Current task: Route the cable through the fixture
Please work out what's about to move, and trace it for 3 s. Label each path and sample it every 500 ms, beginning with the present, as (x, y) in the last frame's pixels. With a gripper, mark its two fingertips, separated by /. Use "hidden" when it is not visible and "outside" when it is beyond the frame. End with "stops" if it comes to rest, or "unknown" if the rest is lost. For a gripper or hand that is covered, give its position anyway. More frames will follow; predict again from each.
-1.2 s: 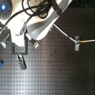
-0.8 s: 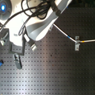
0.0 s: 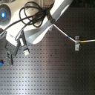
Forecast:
robot's right gripper: (26, 31)/(26, 30) (27, 31)/(27, 30) (27, 29)/(27, 28) (27, 29)/(27, 28) (26, 27)/(27, 26) (27, 28)/(27, 28) (26, 26)/(27, 26)

